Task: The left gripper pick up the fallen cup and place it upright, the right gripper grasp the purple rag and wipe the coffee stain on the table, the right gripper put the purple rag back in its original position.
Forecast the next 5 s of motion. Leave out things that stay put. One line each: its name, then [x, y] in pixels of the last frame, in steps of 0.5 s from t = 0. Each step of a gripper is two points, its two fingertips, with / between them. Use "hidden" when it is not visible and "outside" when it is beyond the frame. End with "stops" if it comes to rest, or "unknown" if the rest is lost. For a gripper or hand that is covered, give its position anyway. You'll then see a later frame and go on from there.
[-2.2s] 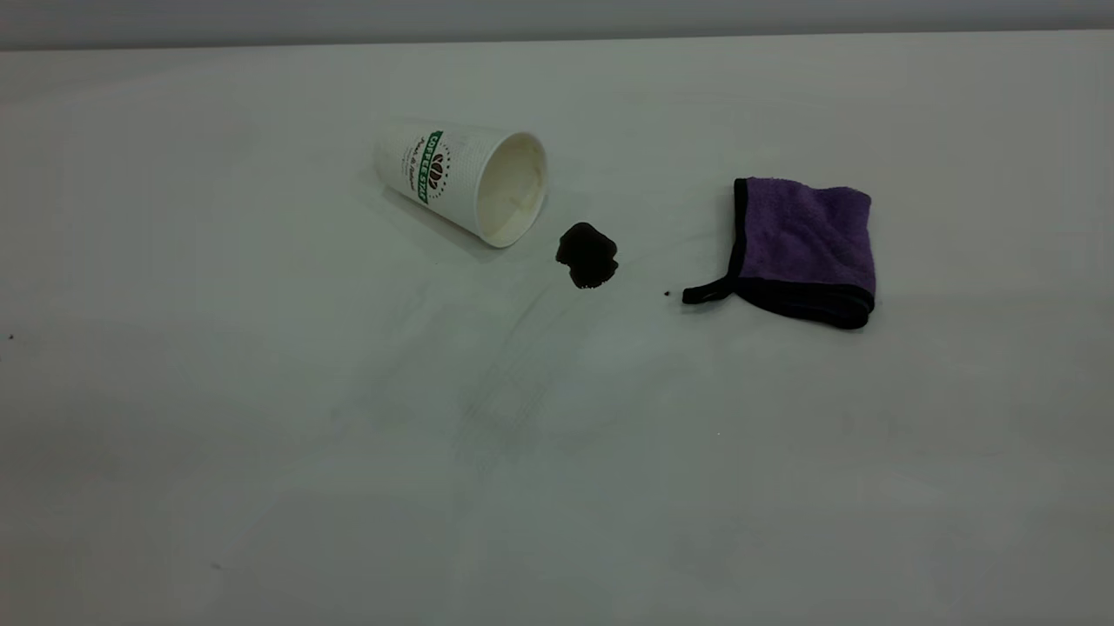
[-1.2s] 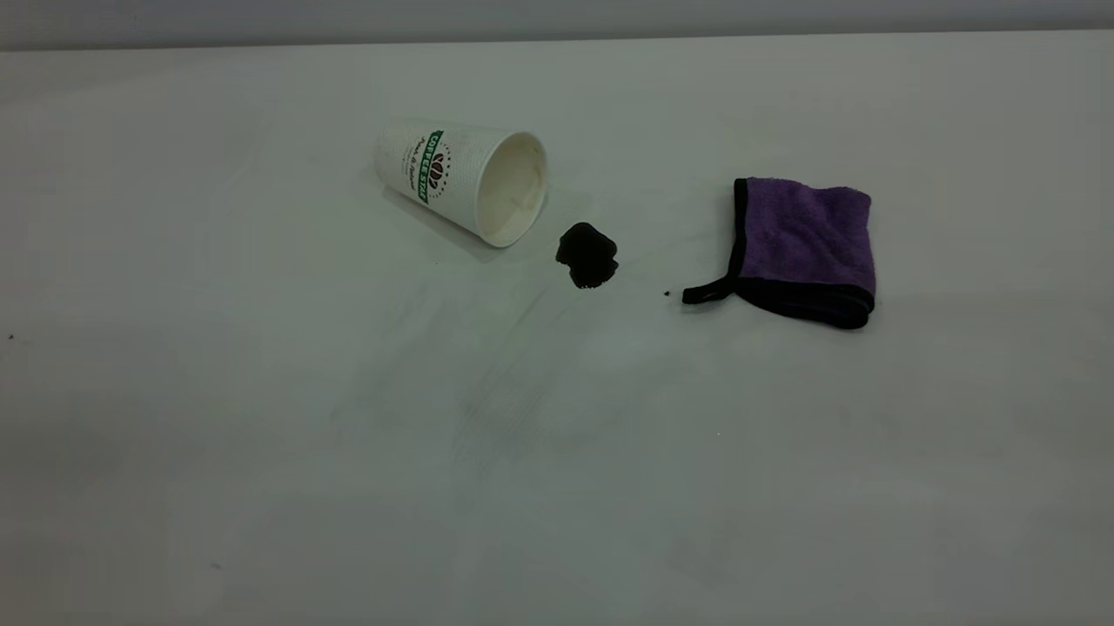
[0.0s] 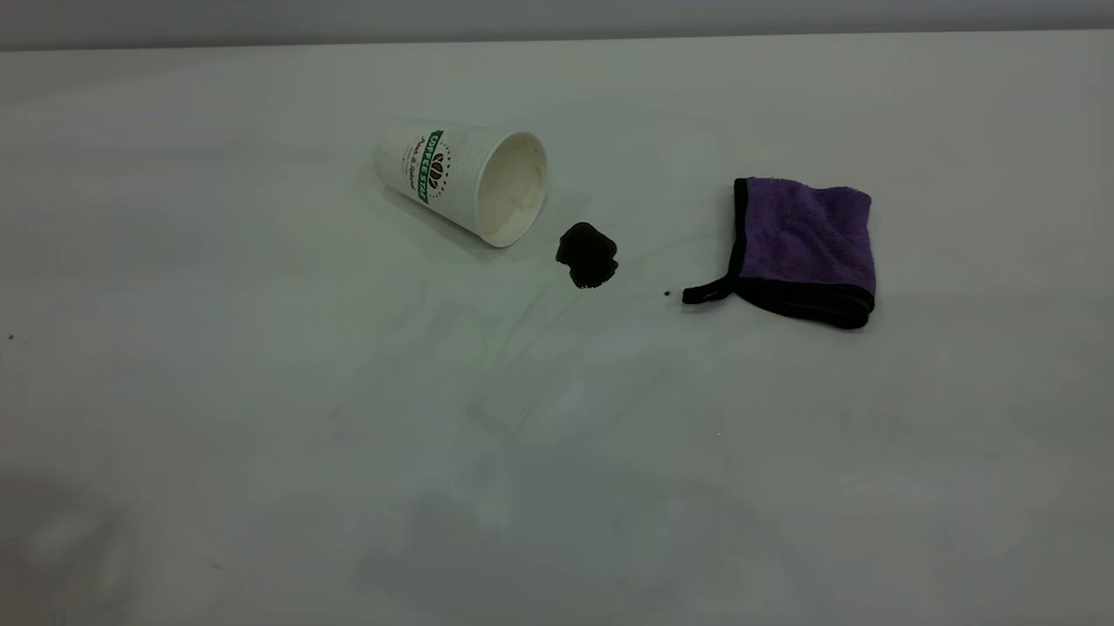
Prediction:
white paper cup: [463, 181] [463, 181] [463, 181] [463, 181] [463, 181] [463, 181] [443, 165] [392, 142] [374, 154] [376, 175] [379, 181]
robot's left gripper: outside [96, 47]/[189, 45] [341, 63]/[424, 101] [463, 94]/[534, 135] [448, 116]/[516, 157] [437, 125]/[499, 170] [444, 113]/[475, 136] [346, 83]/[346, 84] [342, 100]/[343, 100] [324, 149]/[325, 149] [316, 153]/[347, 161]

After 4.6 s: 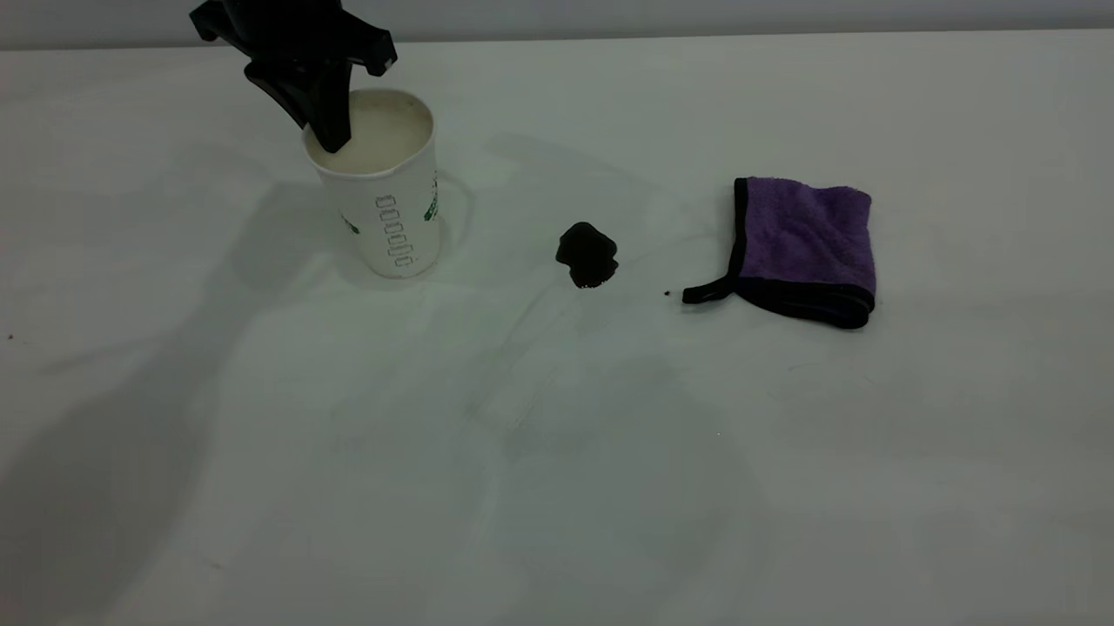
robot's left gripper: [324, 149]/[326, 149] [306, 156]/[350, 167] [257, 17]/[313, 29] outside outside stops

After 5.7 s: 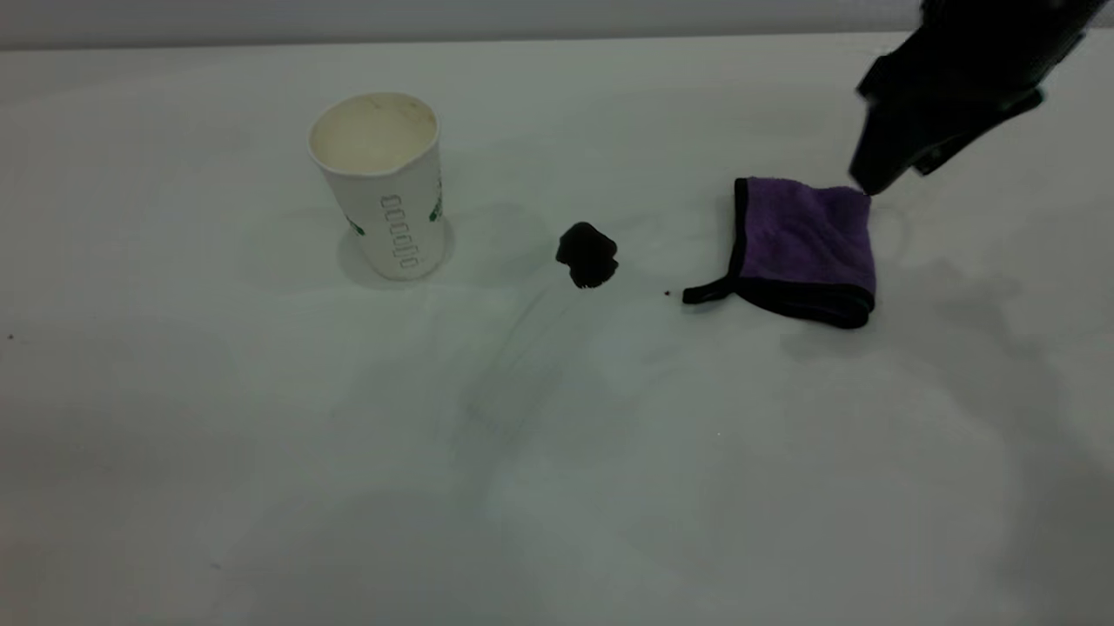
purple rag with black trim: [801, 252] [801, 252] [760, 245] [659, 228] [572, 252] [526, 383] [511, 404] [519, 360] [537, 289] [641, 232] [804, 217]
robot's right gripper: [867, 177]/[917, 158] [804, 211]/[850, 192] [801, 241]/[828, 228] [695, 211]/[699, 209] [578, 233]/[582, 230] [524, 351]/[528, 348] [520, 393]/[525, 390] [523, 316]/[528, 314] [553, 262]/[559, 260] [652, 202]/[659, 201] [837, 212]/[844, 211]

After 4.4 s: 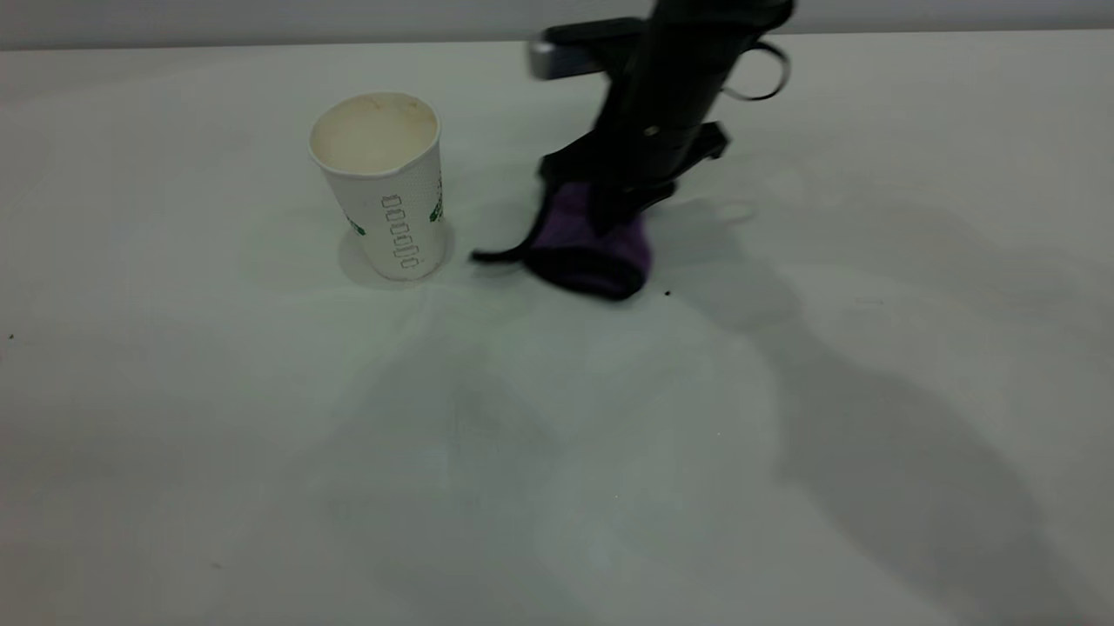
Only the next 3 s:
purple rag with black trim: [587, 238] [782, 216] [844, 223] stops
robot's right gripper: [607, 218]/[613, 216] [801, 209]/[808, 208] [860, 179]/[891, 173] outside outside outside outside

